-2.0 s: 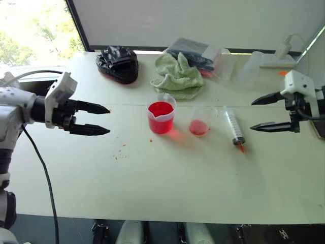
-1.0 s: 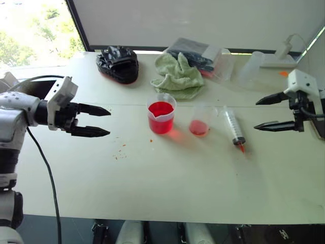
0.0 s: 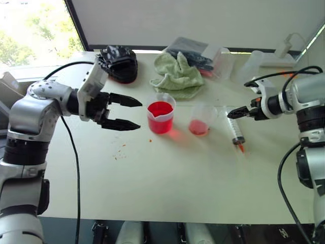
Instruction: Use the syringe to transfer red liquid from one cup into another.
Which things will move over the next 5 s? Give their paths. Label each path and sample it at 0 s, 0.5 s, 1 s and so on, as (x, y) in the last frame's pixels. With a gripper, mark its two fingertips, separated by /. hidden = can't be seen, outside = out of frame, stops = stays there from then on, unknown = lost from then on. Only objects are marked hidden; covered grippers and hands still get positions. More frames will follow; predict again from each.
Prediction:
clear syringe with orange tip: (233, 127) (233, 127) (232, 126) (231, 126) (235, 126) (240, 110) (232, 46) (186, 52) (164, 58) (153, 71) (151, 80)
left gripper: (143, 105)/(141, 127) (144, 104)/(143, 126) (143, 106)/(143, 128) (143, 107)/(143, 129) (142, 106)/(143, 128) (142, 104)/(143, 126) (140, 76)/(141, 96) (130, 61)/(133, 77) (130, 58)/(133, 76) (129, 59)/(132, 77) (127, 53)/(133, 69)
right gripper: (231, 114)/(227, 116) (227, 118)/(223, 121) (227, 121)/(222, 124) (226, 123)/(221, 127) (228, 122)/(224, 126) (232, 109)/(229, 111) (230, 44)/(220, 46) (188, 51)/(172, 55) (168, 57)/(150, 64) (158, 70)/(142, 76) (157, 78)/(141, 84)

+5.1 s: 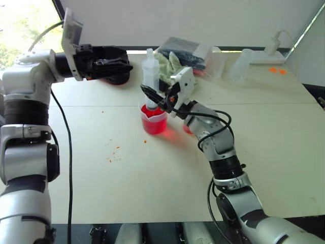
left gripper: (127, 51)/(134, 67) (137, 49)/(143, 65) (144, 48)/(149, 61) (148, 54)/(151, 61) (150, 57)/(152, 60) (150, 56)/(152, 59) (150, 55)/(152, 58) (151, 51)/(152, 54) (151, 47)/(152, 51) (150, 47)/(151, 52) (142, 45)/(145, 55)
right gripper: (157, 79)/(141, 85) (155, 81)/(139, 88) (155, 84)/(139, 90) (156, 84)/(141, 90) (157, 84)/(142, 90) (158, 83)/(143, 89) (159, 83)/(143, 88) (159, 81)/(144, 87) (159, 82)/(144, 89) (156, 86)/(141, 92) (153, 87)/(138, 93)

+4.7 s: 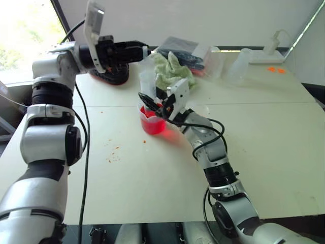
clear syringe with orange tip: (148, 84) (146, 84) (149, 78) (151, 73) (152, 64) (194, 34) (205, 53) (202, 67) (203, 73) (205, 73) (208, 74)
left gripper: (149, 46)/(151, 52) (137, 45)/(141, 56) (119, 59)/(123, 74) (106, 104)/(107, 118) (109, 104)/(110, 119) (120, 98)/(121, 113) (127, 93)/(128, 108) (157, 54)/(161, 67) (177, 37)/(183, 49) (190, 34)/(197, 46) (204, 32)/(211, 43)
right gripper: (154, 87)/(139, 93) (153, 87)/(137, 94) (155, 80)/(139, 86) (157, 75)/(141, 82) (158, 69)/(141, 75) (203, 29)/(181, 35) (211, 60)/(191, 64) (208, 72)/(189, 76) (209, 77)/(190, 81) (212, 77)/(192, 81) (214, 78)/(195, 81)

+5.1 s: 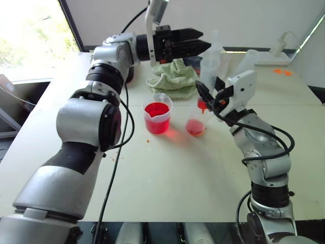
clear syringe with orange tip: (209, 74) (208, 74) (207, 75) (207, 76) (206, 78) (206, 80) (207, 82) (206, 83) (211, 81) (215, 74) (221, 74)
left gripper: (204, 34)/(211, 45) (207, 32)/(214, 41) (213, 37)/(215, 40) (212, 42)/(214, 45) (213, 46)/(215, 48) (212, 50)/(214, 53) (212, 54)/(214, 57) (211, 57)/(213, 60) (213, 58)/(216, 66) (195, 53)/(199, 65) (168, 65)/(170, 77)
right gripper: (215, 77)/(196, 81) (214, 77)/(195, 81) (214, 78)/(196, 82) (213, 79)/(194, 85) (212, 80)/(193, 85) (213, 81)/(194, 86) (213, 82)/(195, 86) (214, 83)/(195, 87) (219, 81)/(199, 85) (223, 74)/(202, 77) (226, 74)/(208, 78)

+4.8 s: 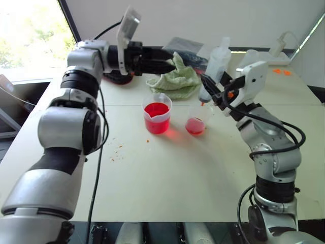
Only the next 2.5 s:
clear syringe with orange tip: (214, 72) (230, 78) (246, 85) (237, 102) (228, 115) (219, 129)
left gripper: (174, 56)/(176, 68) (160, 79)/(161, 91) (146, 101)/(145, 115) (144, 104)/(144, 118) (143, 108)/(143, 122) (141, 111)/(142, 126)
right gripper: (222, 72)/(201, 75) (232, 79)/(218, 82) (241, 85)/(234, 88) (236, 99)/(231, 102) (235, 106)/(230, 109) (234, 113)/(230, 116)

